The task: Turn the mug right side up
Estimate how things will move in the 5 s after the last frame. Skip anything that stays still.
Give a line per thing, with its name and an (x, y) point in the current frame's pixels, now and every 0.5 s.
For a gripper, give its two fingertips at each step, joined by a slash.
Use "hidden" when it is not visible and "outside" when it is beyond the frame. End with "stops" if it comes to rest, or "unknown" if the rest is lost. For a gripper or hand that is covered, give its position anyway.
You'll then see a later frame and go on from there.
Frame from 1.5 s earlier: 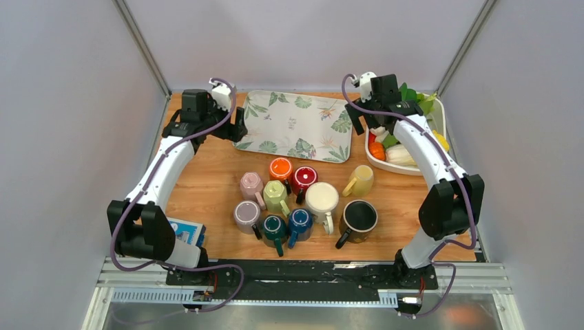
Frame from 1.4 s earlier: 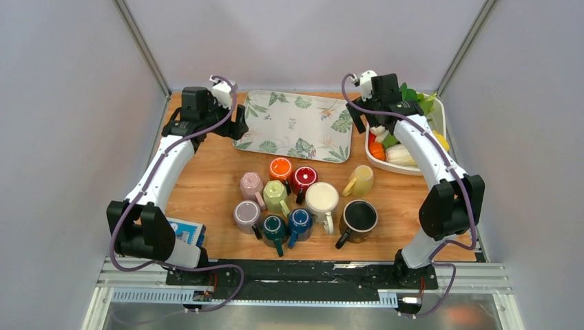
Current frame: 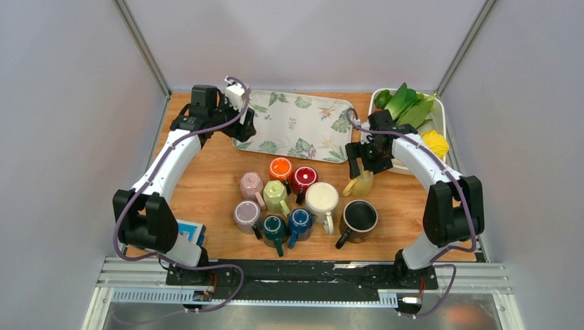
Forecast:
yellow mug: (360, 181) (351, 177) (342, 173) (342, 171) (346, 174) (347, 174) (347, 174) (347, 174) (347, 174) (345, 168) (343, 158)
robot's right gripper: (351, 178)/(372, 173) (339, 164)/(353, 159) (330, 167)/(349, 154) (334, 173)/(354, 160) (353, 187)/(371, 170) (348, 183)/(365, 165) (343, 180)/(359, 168) (354, 186)/(369, 176) (354, 189)/(363, 179) (355, 190)/(362, 184) (358, 187)/(360, 185)

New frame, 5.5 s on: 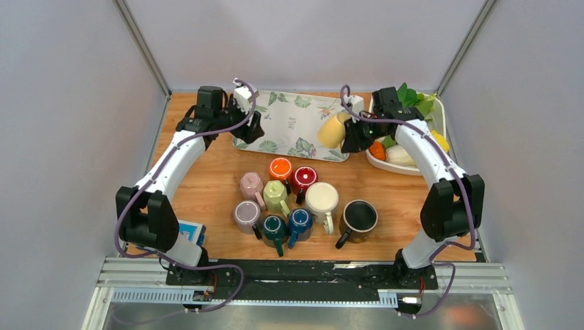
yellow mug: (333, 131) (312, 116) (303, 117) (302, 118) (292, 108) (278, 106) (276, 114) (277, 119) (320, 110) (331, 107) (334, 103)
robot's left gripper: (251, 122)/(264, 133) (266, 108)/(279, 129) (282, 104)/(293, 123) (290, 112)/(290, 112) (276, 106)/(276, 106) (268, 104)/(268, 104) (272, 114)/(272, 114) (266, 115)/(274, 119) (253, 105)/(268, 110) (249, 105)/(264, 110) (247, 109)/(263, 114)
robot's right gripper: (342, 152)/(344, 150) (312, 133)/(312, 134) (304, 134)/(303, 136) (307, 134)/(306, 137) (323, 92)/(330, 94) (310, 121)/(317, 96) (296, 119)/(295, 102) (295, 122)/(295, 120) (330, 114)/(331, 112) (337, 111)/(339, 110) (340, 109)/(342, 108)

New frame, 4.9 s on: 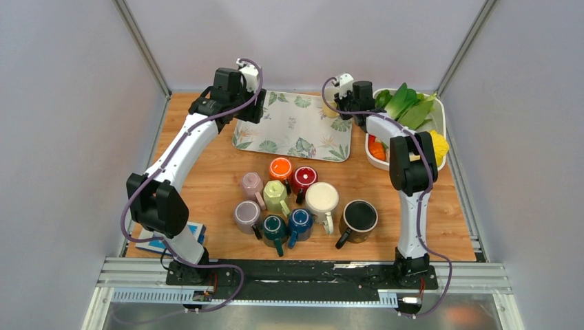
pink mug: (253, 187) (253, 187) (253, 187) (253, 187) (253, 187) (255, 186) (257, 185) (257, 187) (256, 184) (251, 171) (252, 162)
robot's left gripper: (247, 109)/(263, 114) (247, 109)/(263, 114) (250, 109)/(264, 115) (250, 127)/(266, 137) (249, 159)/(259, 174) (249, 173)/(254, 187) (253, 170)/(258, 184) (248, 173)/(253, 188) (252, 166)/(259, 184) (243, 157)/(253, 171) (238, 150)/(251, 158)
robot's right gripper: (339, 109)/(341, 108) (345, 108)/(348, 107) (340, 116)/(359, 106) (316, 132)/(329, 112) (307, 160)/(313, 140) (307, 163)/(313, 142) (306, 164)/(312, 143) (280, 164)/(287, 145) (283, 169)/(291, 151) (285, 169)/(292, 151) (284, 157)/(291, 139)

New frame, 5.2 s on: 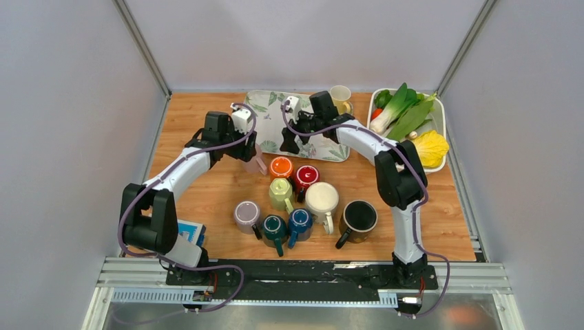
pink mug: (254, 160) (253, 158) (253, 157) (253, 157) (253, 157) (253, 157) (253, 157) (255, 156) (257, 156) (258, 155) (259, 146)
orange mug: (282, 170) (279, 175) (276, 178) stops
robot's left gripper: (242, 147)/(256, 153) (241, 146)/(257, 151) (218, 145)/(235, 145) (222, 154)/(237, 154) (227, 154)/(240, 158) (220, 153)/(235, 155) (218, 150)/(233, 151) (226, 152)/(240, 153) (240, 157)/(251, 158) (245, 156)/(256, 158) (239, 143)/(252, 148)
robot's right gripper: (281, 149)/(289, 132) (288, 166)/(296, 148) (282, 169)/(289, 151) (277, 164)/(283, 144) (265, 158)/(270, 138) (256, 164)/(263, 144) (261, 162)/(271, 144) (274, 165)/(279, 149) (272, 168)/(275, 155) (271, 169)/(272, 163) (275, 165)/(276, 162)

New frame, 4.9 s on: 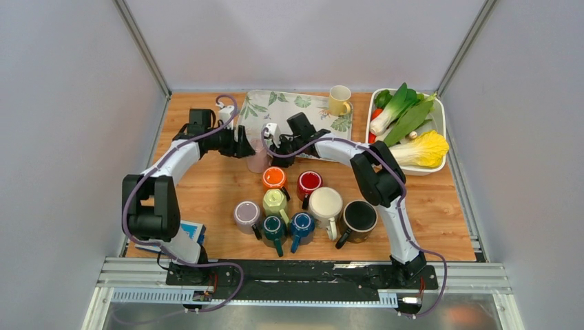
pink mug: (258, 156) (262, 119) (272, 104) (273, 112) (264, 121) (255, 139) (259, 142) stops
robot's left gripper: (244, 150)/(255, 153) (232, 137)/(246, 151) (245, 114)/(257, 131) (260, 109)/(262, 113) (252, 118)/(253, 120) (243, 134)/(245, 135) (249, 141)/(250, 142) (250, 142)/(252, 143) (250, 142)/(252, 143) (251, 141)/(252, 142) (250, 135)/(256, 139)
robot's right gripper: (273, 165)/(274, 162) (274, 141)/(275, 140) (282, 120)/(282, 121) (281, 131)/(280, 131) (282, 122)/(281, 122) (298, 103)/(308, 82) (283, 146)/(283, 123) (273, 152)/(271, 138) (274, 148)/(273, 145) stops

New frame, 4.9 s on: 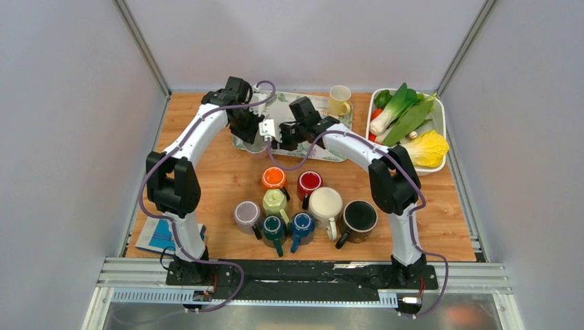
pink mug: (258, 143) (265, 142) (283, 125) (302, 106) (314, 99) (319, 98) stops
robot's left gripper: (250, 140)/(254, 142) (239, 119)/(248, 122) (235, 116)/(245, 120) (234, 117)/(244, 121) (237, 119)/(246, 122) (237, 119)/(247, 122) (237, 120)/(248, 123) (247, 140)/(256, 147) (265, 154)/(271, 163) (269, 160)/(275, 168) (264, 162)/(270, 170)
robot's right gripper: (273, 149)/(272, 143) (282, 147)/(283, 144) (300, 122)/(302, 120) (312, 115)/(314, 114) (320, 113)/(323, 112) (322, 112)/(326, 111) (320, 109)/(333, 107) (309, 119)/(327, 108) (307, 159)/(316, 141) (311, 164)/(318, 144) (312, 166)/(319, 146)

